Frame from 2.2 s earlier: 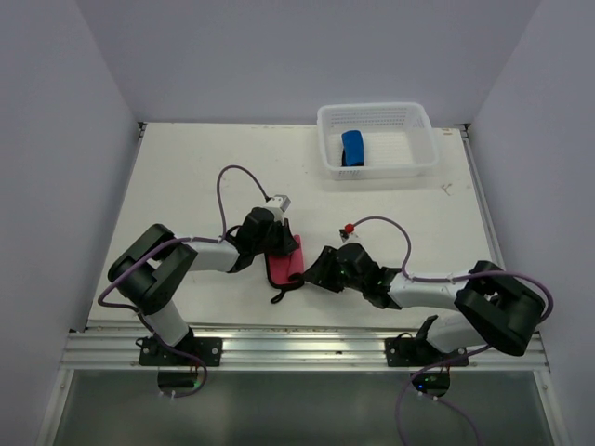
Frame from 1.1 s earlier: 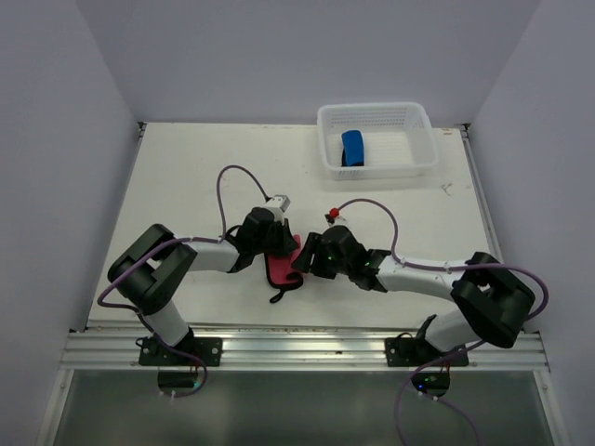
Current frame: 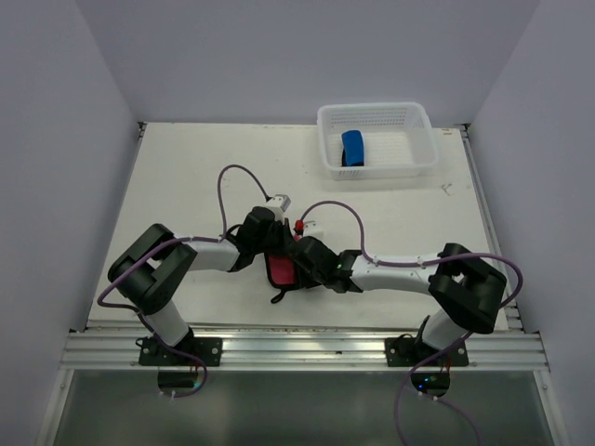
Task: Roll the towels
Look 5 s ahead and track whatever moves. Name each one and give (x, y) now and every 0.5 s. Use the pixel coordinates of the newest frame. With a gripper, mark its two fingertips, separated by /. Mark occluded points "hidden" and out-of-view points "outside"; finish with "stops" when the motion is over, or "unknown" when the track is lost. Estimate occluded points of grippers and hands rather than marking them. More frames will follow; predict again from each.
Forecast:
pink towel with black trim: (285, 264) (287, 265) (287, 266) (288, 268) (282, 273) (278, 277) stops
robot's left gripper: (296, 245)/(296, 245) (296, 245)/(296, 245) (297, 247)/(298, 248) (297, 252)/(298, 252) (287, 255)/(287, 255) (274, 258)/(277, 259) (261, 258)/(271, 258) (284, 247)/(289, 247) (290, 265)/(294, 265) (290, 269)/(291, 269) (289, 271)/(290, 271)
robot's right gripper: (295, 278)/(306, 275) (306, 275)/(309, 274) (301, 281)/(304, 279) (298, 287)/(299, 284) (297, 288)/(297, 285) (297, 288)/(297, 285) (297, 287)/(297, 285) (297, 287)/(297, 285) (297, 287)/(297, 285) (298, 287)/(298, 284) (286, 294)/(294, 284)

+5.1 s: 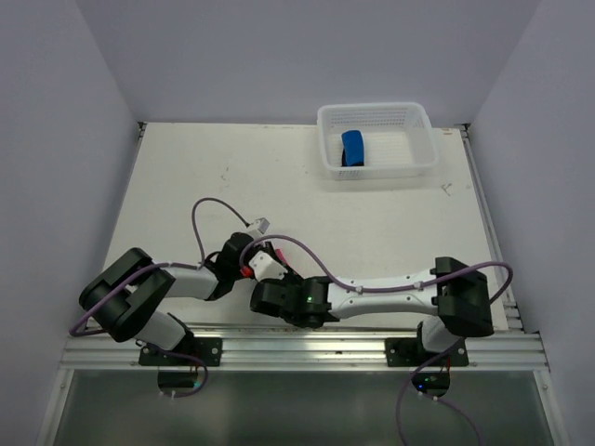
pink towel with black trim: (279, 280) (279, 281) (278, 282) (278, 283) (277, 283) (278, 284) (282, 286) (287, 286) stops
robot's left gripper: (289, 272)/(290, 271) (286, 274)/(287, 274) (287, 274)/(287, 274) (287, 275)/(288, 275) (288, 275)/(288, 275) (289, 276)/(289, 276) (293, 263)/(296, 262) (282, 256)/(285, 256) (271, 279)/(271, 278) (270, 276)/(271, 276) (270, 272)/(270, 272)
robot's right gripper: (286, 294)/(296, 283) (308, 279)/(325, 278) (296, 288)/(312, 294) (293, 288)/(308, 296) (291, 288)/(301, 294) (295, 295)/(296, 295) (300, 297)/(302, 297) (310, 294)/(312, 293) (311, 293)/(313, 293) (312, 292)/(314, 291) (304, 297)/(306, 296)

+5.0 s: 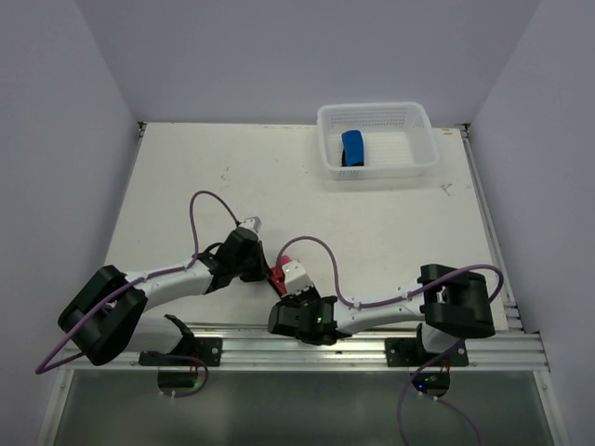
robot's left gripper: (270, 272)/(270, 272) (269, 271)/(269, 271) (270, 269)/(270, 269) (269, 268)/(270, 268) (262, 270)/(267, 270) (248, 272)/(256, 272) (260, 251)/(265, 251) (275, 268)/(278, 269) (271, 272)/(273, 272) stops
robot's right gripper: (305, 297)/(307, 296) (291, 304)/(293, 302) (283, 306)/(284, 305) (281, 308)/(281, 306) (282, 304)/(283, 303) (282, 304)/(283, 302) (282, 304)/(283, 302) (282, 304)/(283, 302) (284, 303)/(285, 301) (279, 314)/(287, 300) (272, 312)/(286, 297)

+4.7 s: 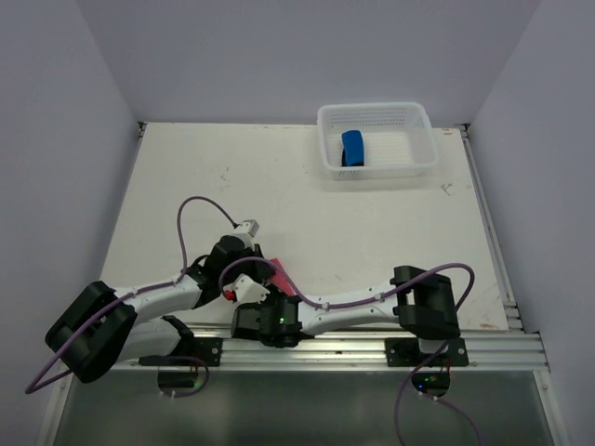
pink towel with black trim: (281, 284) (281, 285) (281, 285) (281, 285) (277, 287) (288, 287) (320, 211) (351, 132) (376, 139) (383, 146) (379, 147)
robot's left gripper: (272, 271)/(273, 271) (273, 271)/(273, 271) (273, 271)/(273, 271) (272, 272)/(272, 272) (268, 275)/(268, 275) (257, 266)/(263, 265) (244, 202)/(255, 201) (237, 189)/(249, 190) (235, 199)/(248, 200) (239, 200)/(251, 201) (240, 201)/(253, 202)
robot's right gripper: (273, 316)/(285, 301) (276, 286)/(296, 275) (274, 282)/(293, 276) (275, 290)/(292, 285) (269, 295)/(279, 290) (280, 291)/(286, 288) (312, 237)/(318, 235) (351, 130)/(357, 130) (379, 140)/(384, 140) (378, 154)/(383, 155) (371, 154)/(386, 156)

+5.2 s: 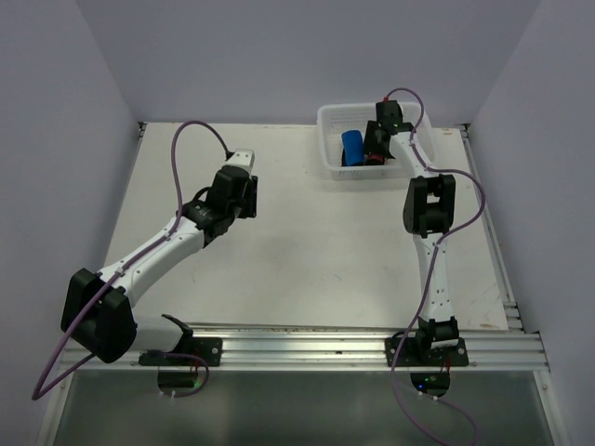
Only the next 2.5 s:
robot's left gripper: (240, 200)/(253, 202) (238, 198)/(252, 199) (231, 194)/(249, 196) (216, 192)/(246, 193) (188, 191)/(224, 186) (186, 193)/(222, 189)
robot's right gripper: (369, 154)/(388, 157) (371, 140)/(394, 145) (370, 126)/(398, 131) (353, 135)/(385, 133) (358, 182)/(390, 180) (376, 219)/(410, 223)

